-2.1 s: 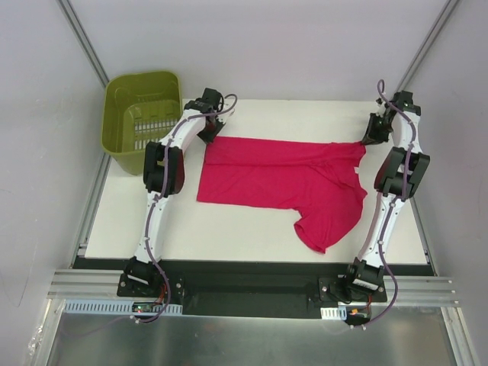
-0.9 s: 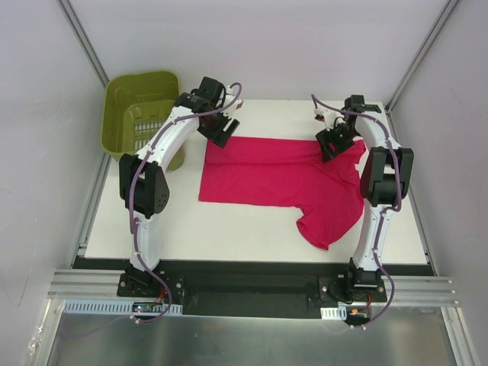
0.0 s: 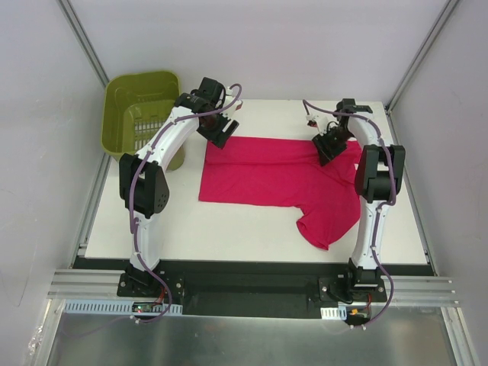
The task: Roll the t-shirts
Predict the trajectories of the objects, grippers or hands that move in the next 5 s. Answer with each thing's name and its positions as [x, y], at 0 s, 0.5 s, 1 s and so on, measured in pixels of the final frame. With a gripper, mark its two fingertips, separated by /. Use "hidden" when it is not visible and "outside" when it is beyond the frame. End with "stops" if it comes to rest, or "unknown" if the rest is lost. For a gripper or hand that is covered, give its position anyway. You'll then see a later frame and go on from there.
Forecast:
robot's left gripper: [207, 135]/[222, 147] [207, 135]/[222, 147] [208, 130]/[223, 142] [214, 141]/[227, 149] [214, 155]/[226, 161] [210, 162]/[223, 168] [209, 150]/[222, 157] [219, 152]/[232, 159] [217, 157]/[231, 165] [217, 155]/[231, 163] [219, 149]/[233, 157]
robot's right gripper: [322, 165]/[328, 160] [321, 169]/[321, 169] [307, 176]/[312, 172] [352, 154]/[360, 153] [348, 184]/[356, 185] [358, 190]/[367, 191] [361, 176]/[369, 177] [348, 182]/[355, 182] [346, 184]/[352, 184] [349, 183]/[350, 183] [349, 189]/[349, 189]

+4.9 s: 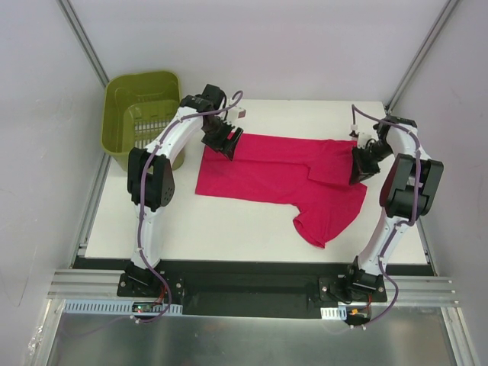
red t-shirt: [294, 178] [293, 180] [293, 180] [294, 180] [295, 179] [302, 174] [306, 170] stops
robot's left gripper: [219, 151]/[232, 159] [219, 150]/[233, 158] [212, 148]/[221, 152] [206, 152]/[215, 155] [205, 155]/[213, 158] [204, 152]/[213, 156] [207, 141]/[220, 148] [225, 137]/[240, 148] [208, 173]/[223, 185] [203, 176]/[218, 186] [198, 176]/[213, 186]
robot's right gripper: [351, 184]/[351, 184] [348, 183]/[355, 184] [366, 143]/[372, 143] [356, 147]/[359, 147] [365, 151]/[369, 150] [367, 144]/[371, 143] [365, 133]/[380, 130] [378, 141]/[398, 134] [345, 241]/[347, 224] [343, 237]/[341, 225] [341, 238]/[339, 229]

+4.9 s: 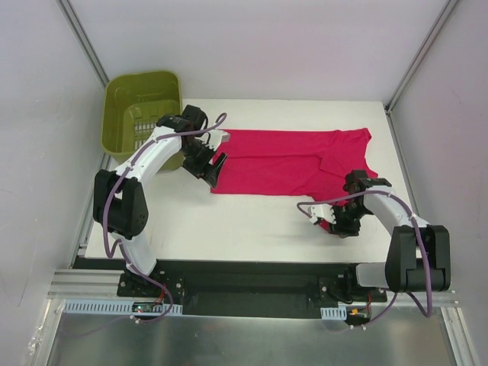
red t-shirt: [306, 169] [306, 169] [306, 169] [306, 169] [306, 169] [306, 167] [303, 163] [302, 158] [301, 156] [301, 154] [300, 152]
robot's left gripper: [200, 177]/[215, 186] [190, 183]/[207, 190] [194, 188]/[207, 189] [207, 188]/[218, 191] [213, 192]/[216, 193] [214, 191]/[214, 191] [216, 181]/[217, 181] [217, 165]/[218, 165] [215, 159]/[216, 160] [213, 156]/[214, 156] [211, 150]/[212, 151]
robot's right gripper: [341, 237]/[339, 227] [340, 230]/[340, 228] [339, 228]/[339, 227] [339, 230]/[339, 230] [339, 229]/[339, 229] [354, 209]/[354, 209] [368, 192]/[368, 192] [371, 161]/[371, 161] [368, 139]/[368, 138] [362, 127]/[362, 127] [352, 125]/[352, 125]

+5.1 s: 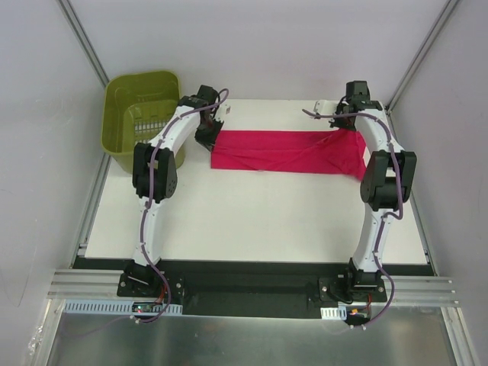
red t-shirt: [300, 152] [299, 150] [299, 150] [299, 150] [299, 152] [298, 155] [297, 162] [295, 168] [295, 170] [295, 169] [292, 166]
robot's left gripper: [211, 150]/[212, 150] [206, 135]/[218, 141] [204, 142]/[217, 148] [208, 160]/[220, 164] [214, 165]/[218, 167] [213, 170]/[214, 170] [208, 176]/[209, 176] [201, 189]/[206, 191] [208, 176]/[213, 179] [222, 183]/[223, 183] [220, 185]/[221, 186]
robot's right gripper: [351, 124]/[351, 124] [348, 121]/[351, 113] [358, 138]/[368, 128] [373, 169]/[385, 165] [365, 179]/[375, 176] [370, 179]/[371, 179] [373, 190]/[374, 189] [379, 195]/[382, 191] [377, 176]/[383, 172] [353, 175]/[355, 174] [351, 166]/[353, 164]

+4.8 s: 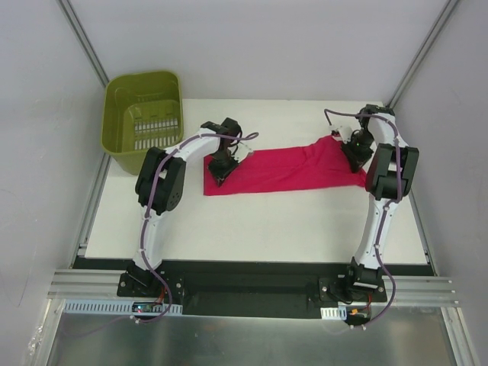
red t-shirt: [294, 168] [288, 164] [283, 161] [275, 164] [267, 168] [259, 171] [261, 174] [264, 173] [264, 173] [268, 175] [274, 177]
robot's left gripper: [220, 185]/[220, 185] [221, 180]/[224, 187] [219, 194]/[221, 201] [234, 222]/[235, 231] [229, 217]/[229, 218] [233, 227]/[233, 228] [269, 234]/[269, 235] [292, 220]/[293, 222] [256, 200]/[256, 201] [266, 233]/[266, 234] [263, 214]/[276, 226]
robot's right gripper: [354, 173]/[356, 171] [341, 156]/[343, 154] [338, 152]/[340, 150] [310, 132]/[312, 128] [314, 121]/[314, 121] [304, 148]/[304, 148] [292, 137]/[292, 136] [319, 134]/[329, 123] [354, 117]/[382, 106] [353, 163]/[379, 164] [332, 190]/[353, 197]

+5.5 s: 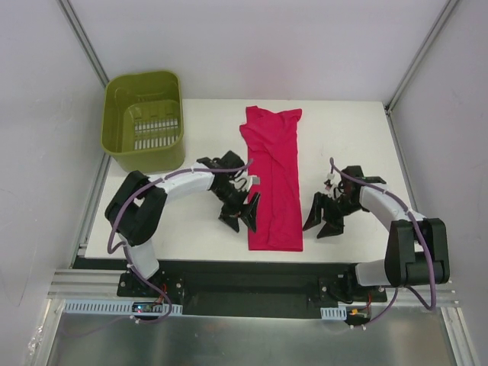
red t-shirt: [274, 177] [274, 177] [274, 177] [273, 173] [272, 166] [272, 162] stops
robot's left gripper: [240, 229]/[256, 230] [248, 248]/[259, 246] [252, 248]/[258, 247] [250, 239]/[251, 239] [247, 224]/[248, 224] [248, 210]/[249, 210] [247, 206]/[248, 206] [232, 192]/[243, 196] [249, 196]/[255, 210] [256, 199]/[257, 215] [258, 212]/[258, 216]
robot's right gripper: [304, 229]/[317, 236] [297, 247]/[307, 253] [296, 246]/[302, 250] [299, 242]/[300, 242] [298, 225]/[298, 225] [297, 207]/[297, 207] [296, 204]/[297, 204] [295, 185]/[301, 187] [307, 181]/[317, 178] [331, 159]/[350, 152] [331, 177]/[349, 166]

